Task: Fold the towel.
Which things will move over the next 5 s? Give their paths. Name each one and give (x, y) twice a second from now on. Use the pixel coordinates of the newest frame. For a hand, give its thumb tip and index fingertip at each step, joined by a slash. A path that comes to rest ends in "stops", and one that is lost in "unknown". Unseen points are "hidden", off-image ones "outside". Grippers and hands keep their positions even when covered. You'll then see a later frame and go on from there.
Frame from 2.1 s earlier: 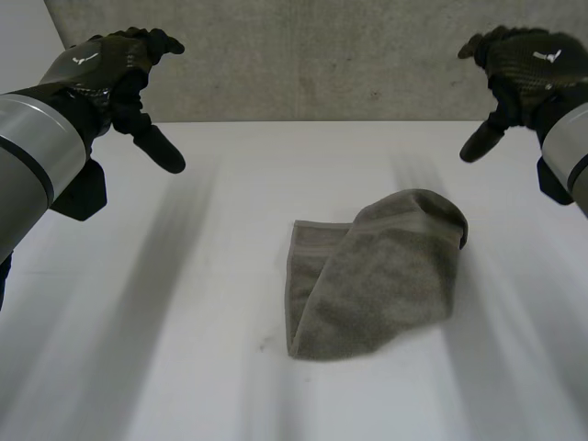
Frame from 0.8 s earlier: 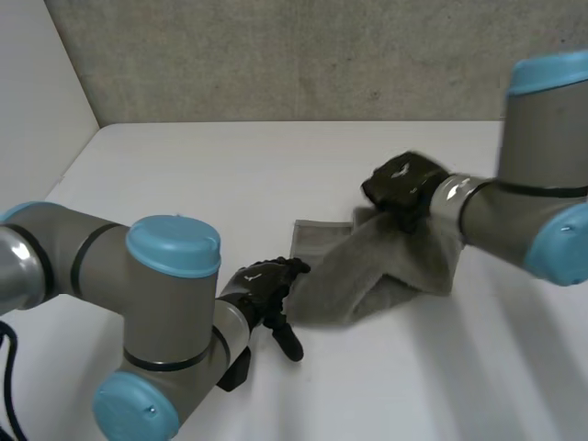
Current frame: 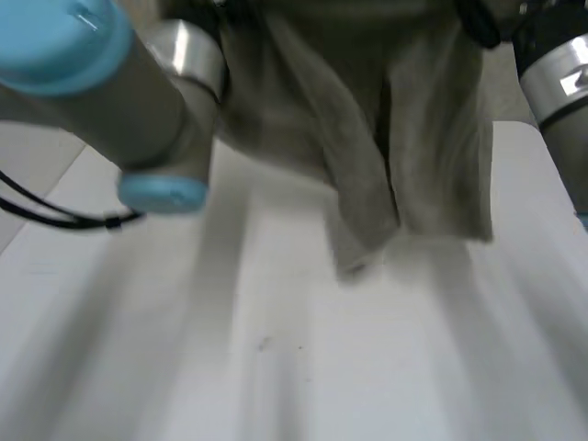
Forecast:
grey towel: (372, 115) (294, 259) (277, 269) (282, 262) (287, 255) (317, 246) (329, 257) stops
left hand: (233, 15)/(248, 3) (211, 287)/(223, 257) (207, 340)/(226, 299) (211, 333)/(223, 295) (215, 326)/(220, 291) (206, 333)/(215, 299) (190, 341)/(205, 290) (189, 340)/(207, 289) (191, 317)/(204, 285) (190, 316)/(203, 285) (186, 333)/(201, 294)
right hand: (490, 40)/(464, 11) (418, 367)/(367, 331) (378, 235)/(345, 175) (409, 219)/(384, 175) (441, 202)/(423, 175) (537, 197)/(526, 178) (529, 218)/(517, 203) (513, 239)/(501, 224) (511, 247)/(499, 231) (510, 250)/(498, 235) (509, 255)/(497, 239)

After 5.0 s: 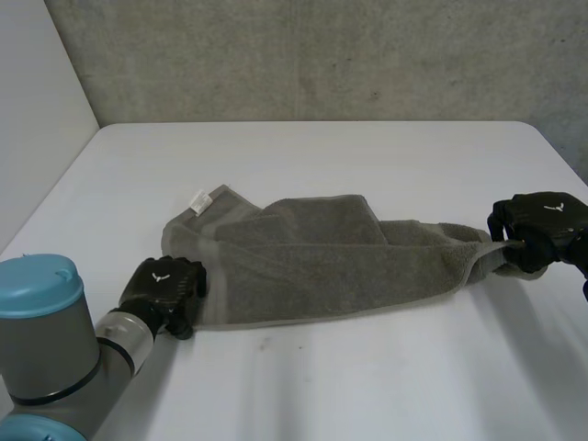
grey towel: (330, 260) (331, 257) (330, 259) (330, 258) (334, 246) (349, 193) (345, 209) (334, 209) (324, 209) (330, 243) (335, 242)
left hand: (186, 333)/(201, 294) (188, 305)/(205, 277) (188, 330)/(206, 283) (188, 314)/(204, 281) (167, 270)/(180, 250) (60, 115)/(72, 99) (138, 118)/(147, 106) (124, 167)/(134, 155) (110, 217)/(121, 204) (91, 232)/(106, 216) (159, 197)/(172, 170)
right hand: (509, 255)/(497, 239) (509, 255)/(497, 239) (508, 257)/(496, 242) (507, 261)/(495, 246) (519, 235)/(507, 219) (586, 94)/(577, 68) (511, 104)/(489, 77) (512, 156)/(488, 129) (514, 209)/(486, 181) (538, 251)/(503, 222) (500, 228)/(476, 193)

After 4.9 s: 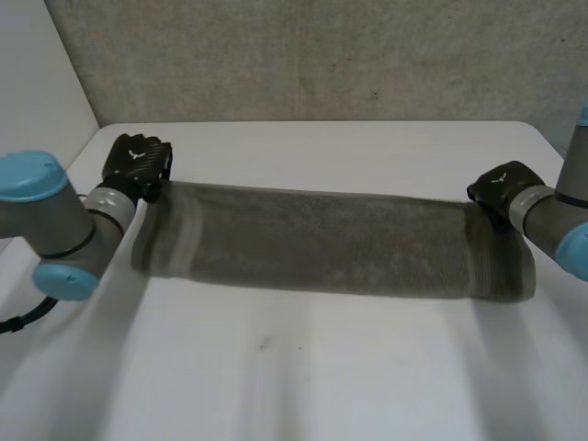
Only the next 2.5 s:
grey towel: (335, 242) (335, 243) (335, 243) (352, 247) (369, 251) (379, 253)
left hand: (154, 195)/(166, 179) (175, 206)/(194, 135) (164, 242)/(170, 152) (166, 244)/(171, 155) (168, 247)/(173, 157) (169, 248)/(174, 158)
right hand: (499, 228)/(474, 199) (503, 227)/(481, 165) (500, 299)/(479, 246) (402, 294)/(379, 249) (305, 289)/(279, 251) (246, 286)/(220, 253)

